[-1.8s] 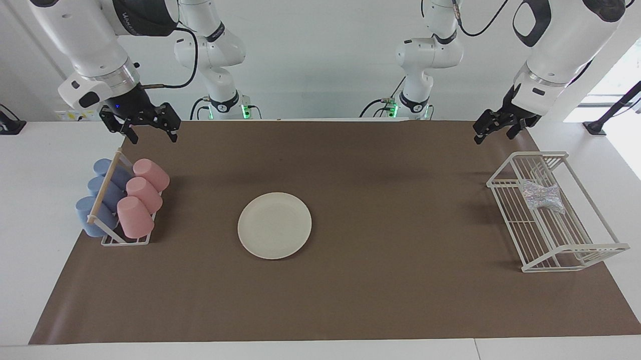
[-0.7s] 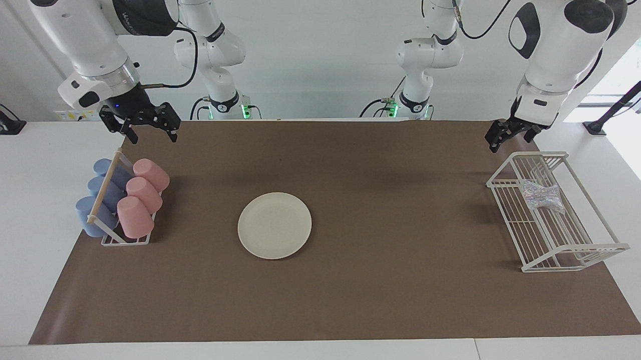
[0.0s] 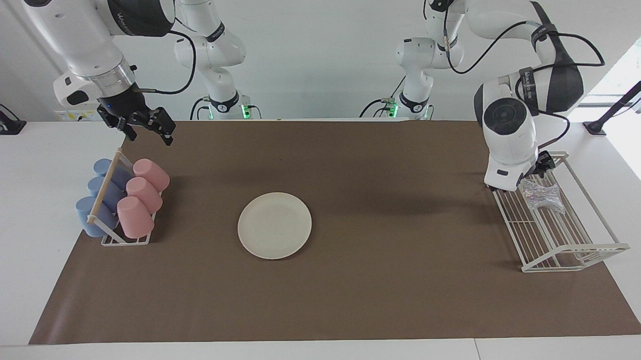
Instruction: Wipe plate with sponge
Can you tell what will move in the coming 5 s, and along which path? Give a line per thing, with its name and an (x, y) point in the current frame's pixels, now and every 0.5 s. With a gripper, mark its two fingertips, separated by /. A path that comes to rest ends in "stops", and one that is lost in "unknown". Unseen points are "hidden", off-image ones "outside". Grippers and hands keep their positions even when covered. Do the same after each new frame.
silver mesh sponge: (542, 196) (542, 196) (545, 199) (541, 198) (501, 179) (467, 162) (426, 152) (385, 145) (359, 140) (343, 134) (338, 131)
robot's left gripper: (515, 197)/(549, 183) (519, 207)/(548, 194) (537, 202)/(539, 201) (544, 188)/(546, 187) (503, 175)/(505, 174) (477, 160)/(478, 160) (436, 150)/(437, 150) (396, 145)/(396, 145) (363, 136)/(363, 136) (350, 130)/(350, 131) (349, 127)/(349, 128)
robot's right gripper: (138, 137)/(167, 147) (150, 132)/(165, 153) (159, 129)/(165, 154) (167, 126)/(170, 152) (205, 117)/(205, 144) (218, 111)/(218, 138) (226, 107)/(229, 134) (234, 109)/(236, 135) (276, 104)/(280, 128) (306, 104)/(310, 127) (323, 109)/(330, 131)

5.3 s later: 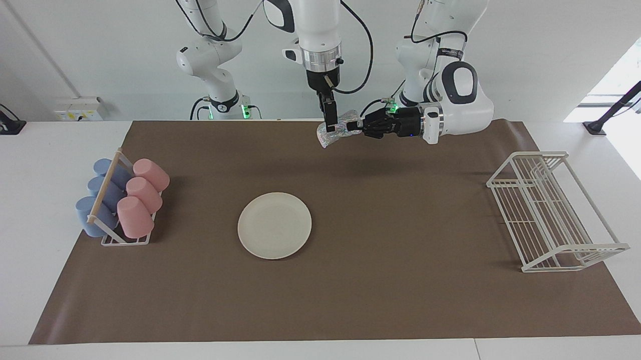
silver mesh sponge: (338, 130) (339, 129) (339, 127) (333, 134) (295, 181) (287, 198) (280, 214) (272, 217) (280, 213) (264, 220) (282, 212)
robot's left gripper: (349, 126)/(349, 127) (348, 125)/(348, 126) (348, 124)/(348, 125) (351, 120)/(351, 130) (360, 122)/(361, 136) (387, 139)/(394, 151) (412, 157)/(431, 166) (432, 174)/(456, 178) (437, 177)/(462, 181) stops
robot's right gripper: (328, 114)/(334, 135) (330, 120)/(335, 135) (334, 128)/(335, 131) (331, 129)/(332, 131) (289, 181)/(290, 183) (283, 213)/(284, 215) (267, 220)/(268, 222) (272, 218)/(273, 220) (272, 219)/(273, 220) (265, 221)/(266, 223) (283, 214)/(284, 216)

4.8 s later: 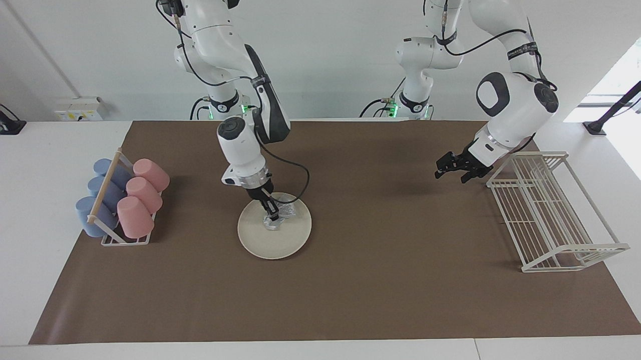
silver mesh sponge: (279, 214) (288, 209) (251, 143) (283, 132) (302, 129) (303, 131) (303, 132) (304, 133) (304, 132) (305, 132) (313, 140)
robot's left gripper: (438, 177)/(462, 181) (438, 177)/(462, 181) (417, 175)/(434, 181) (402, 159)/(409, 168) (384, 138)/(387, 151) (347, 124)/(353, 143) (317, 116)/(326, 135) (312, 121)/(318, 132) (313, 125)/(314, 125) (314, 125)/(314, 125) (321, 132)/(321, 133)
robot's right gripper: (284, 214)/(285, 215) (280, 204)/(281, 206) (244, 147)/(245, 149) (269, 135)/(270, 137) (298, 134)/(298, 136) (298, 135)/(298, 137) (298, 135)/(298, 137) (298, 135)/(298, 137) (298, 135)/(299, 137) (287, 127)/(292, 138) (207, 130)/(228, 147)

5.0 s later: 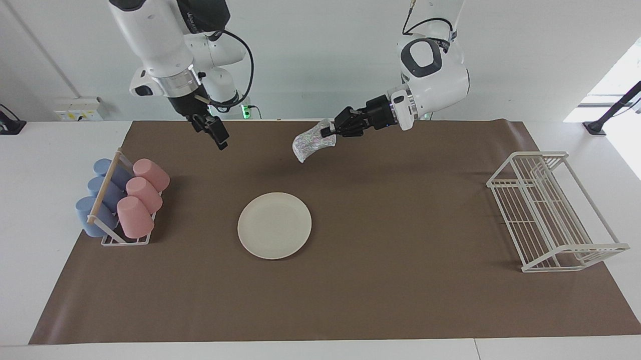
silver mesh sponge: (314, 141) (346, 159) (411, 178) (459, 182) (504, 172) (534, 172) (544, 186) (543, 193) stops
robot's left gripper: (323, 133)/(323, 134) (370, 160)/(371, 161) (416, 177)/(417, 177) (468, 171)/(469, 171) (503, 162)/(504, 161) (524, 167)/(525, 166) (536, 186)/(538, 185) (531, 192)/(534, 190) (520, 201)/(544, 184) (515, 200)/(546, 183) (518, 180)/(554, 164)
robot's right gripper: (202, 131)/(224, 148) (153, 142)/(186, 147) (142, 145)/(178, 145) (138, 144)/(174, 142) stops

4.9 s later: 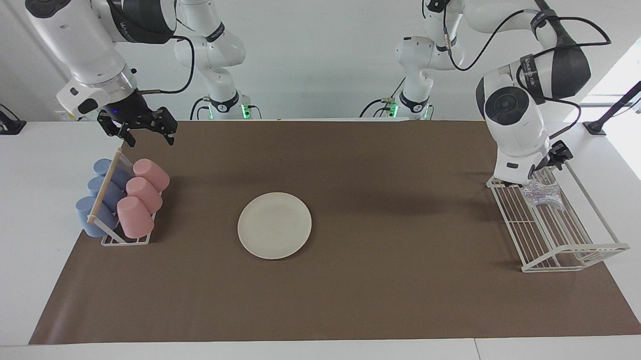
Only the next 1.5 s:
robot's left gripper: (523, 184)/(559, 167) (510, 155)/(545, 142) (493, 135)/(523, 129) (480, 135)/(511, 132)

